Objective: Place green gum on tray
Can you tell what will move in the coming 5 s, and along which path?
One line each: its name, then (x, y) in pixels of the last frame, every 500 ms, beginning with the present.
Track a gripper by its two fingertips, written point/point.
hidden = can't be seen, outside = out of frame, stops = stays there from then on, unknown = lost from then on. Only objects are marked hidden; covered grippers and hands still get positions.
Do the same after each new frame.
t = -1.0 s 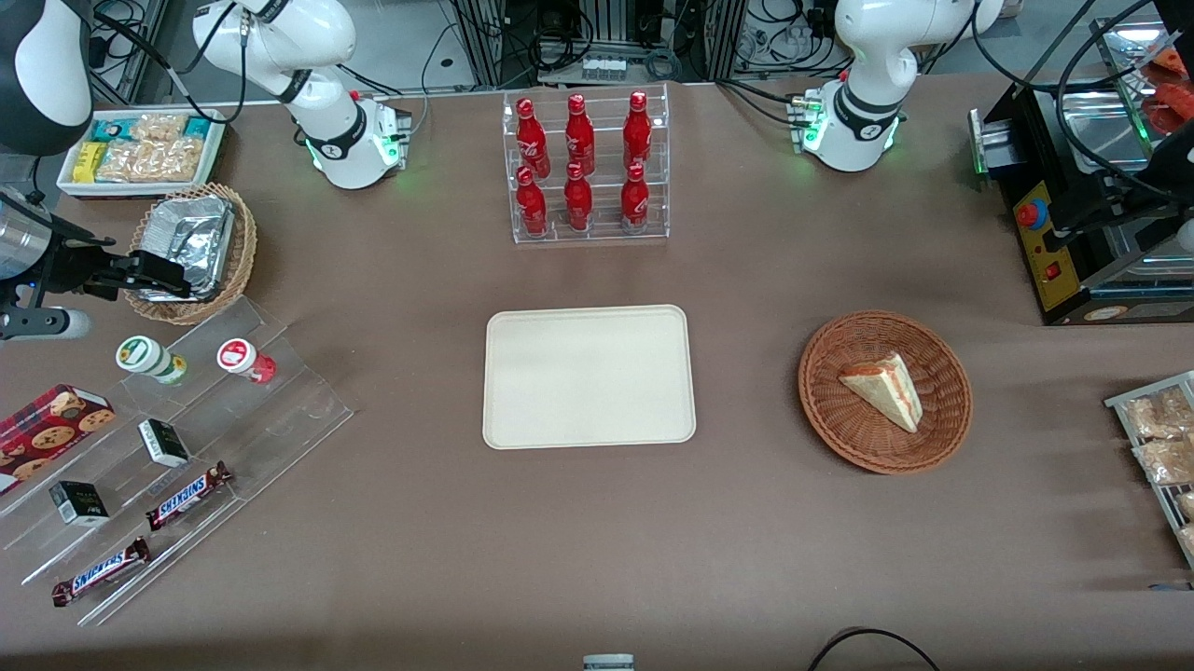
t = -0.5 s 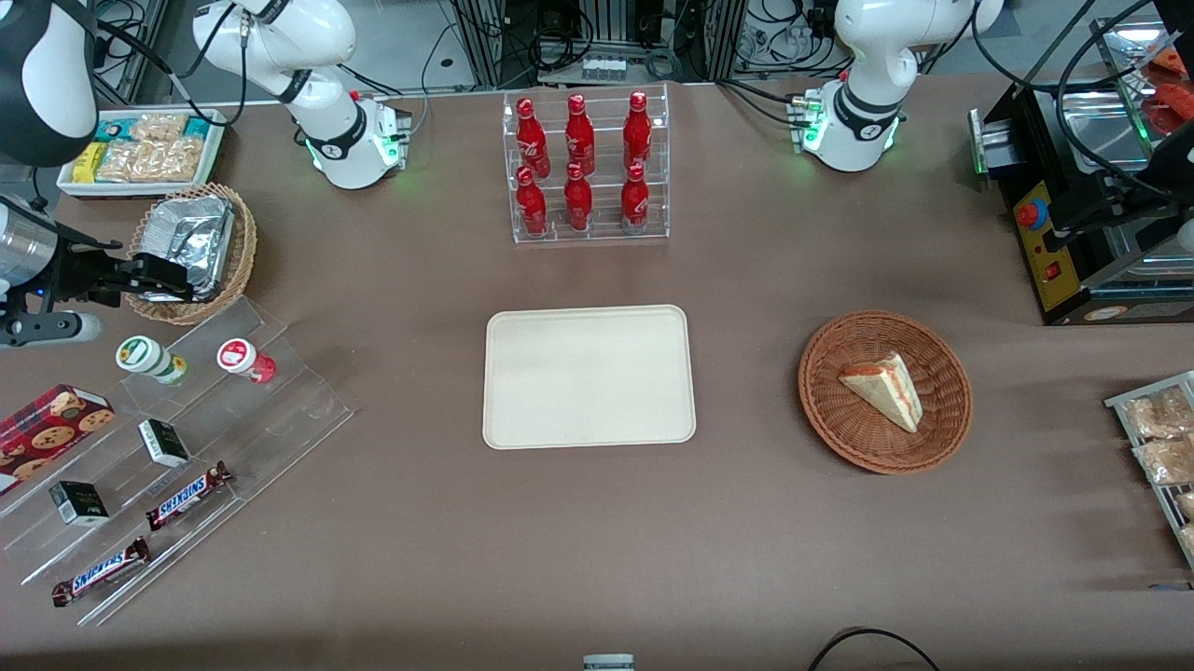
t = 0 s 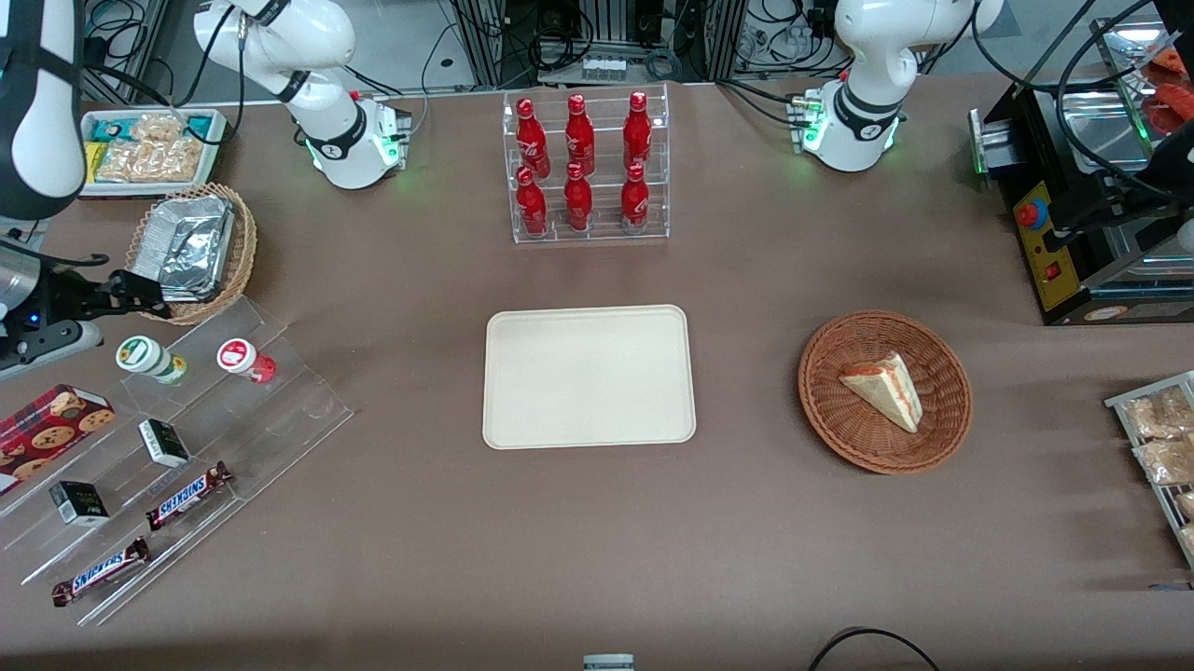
green-lidded gum bottle: (151, 358) (151, 358) (151, 358) (151, 358) (151, 358) (151, 358) (205, 362) (267, 367) (363, 365) (465, 363) hidden
gripper: (104, 339)/(165, 314) (91, 356)/(143, 315) (97, 367)/(148, 327) (111, 375)/(161, 337) (125, 376)/(170, 341) (133, 370)/(163, 346) (144, 376)/(175, 351) (237, 377)/(269, 356) (346, 367)/(379, 353) (452, 359)/(486, 353) (520, 359)/(553, 358)

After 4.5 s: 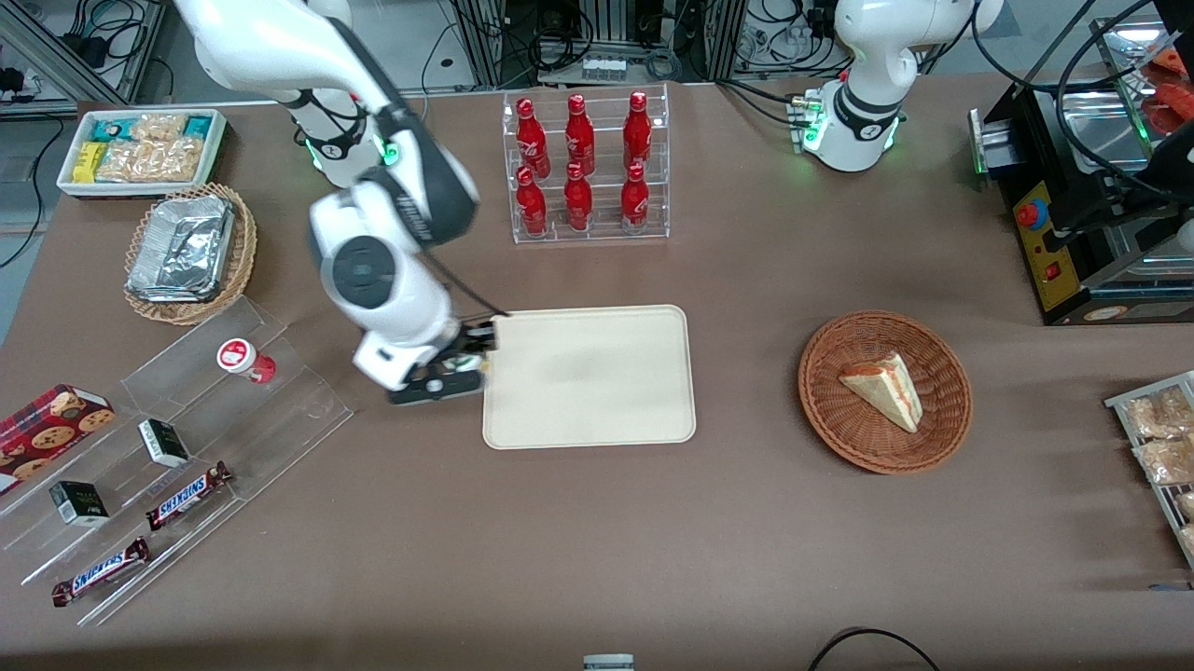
green-lidded gum bottle: (465, 363) hidden hidden hidden hidden hidden hidden (586, 369) stops
gripper: (452, 359)/(486, 353) (520, 359)/(553, 358) (557, 362)/(588, 364) (570, 364)/(600, 366) (572, 366)/(602, 367) (566, 367)/(614, 369) (563, 369)/(612, 367) (544, 359)/(597, 353) (484, 356)/(541, 343) (398, 372)/(459, 357) (301, 391)/(363, 382)

